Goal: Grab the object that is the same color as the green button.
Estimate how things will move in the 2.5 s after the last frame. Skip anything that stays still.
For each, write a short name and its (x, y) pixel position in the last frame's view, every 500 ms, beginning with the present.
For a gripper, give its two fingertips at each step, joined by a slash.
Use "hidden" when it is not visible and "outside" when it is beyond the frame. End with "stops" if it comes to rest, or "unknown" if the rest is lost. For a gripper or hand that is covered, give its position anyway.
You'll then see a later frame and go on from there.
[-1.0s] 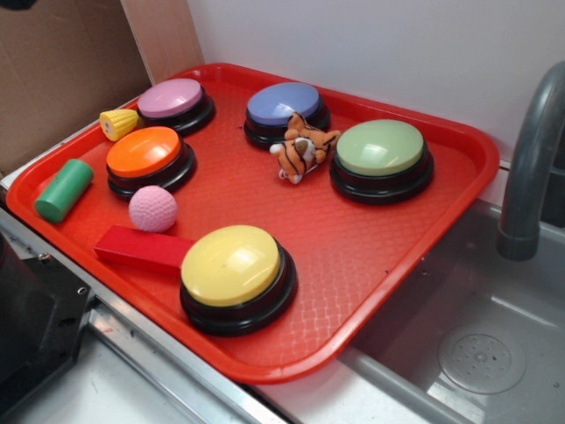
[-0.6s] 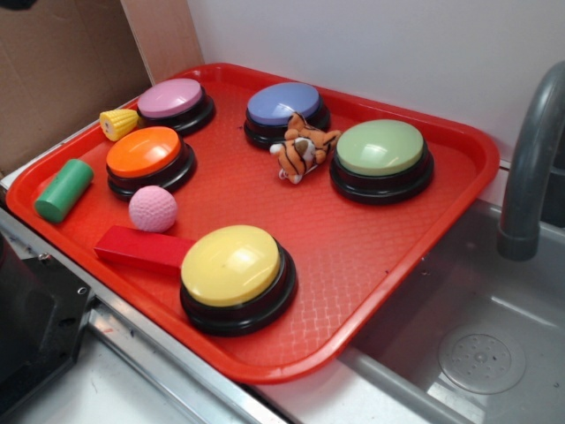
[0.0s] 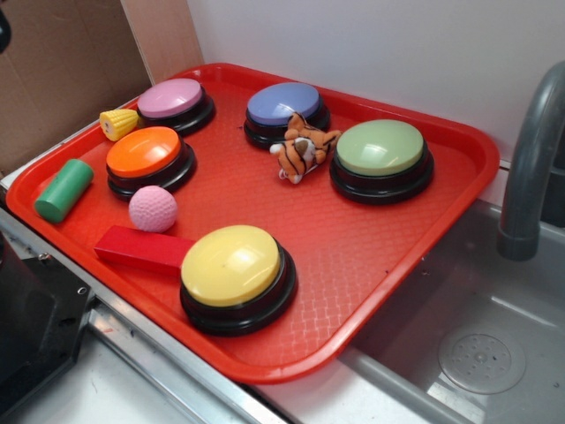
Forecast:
robot's right gripper: outside/(0, 45) outside outside/(32, 154) (36, 183)/(81, 195) (53, 197)/(88, 207) (57, 190)/(92, 200)

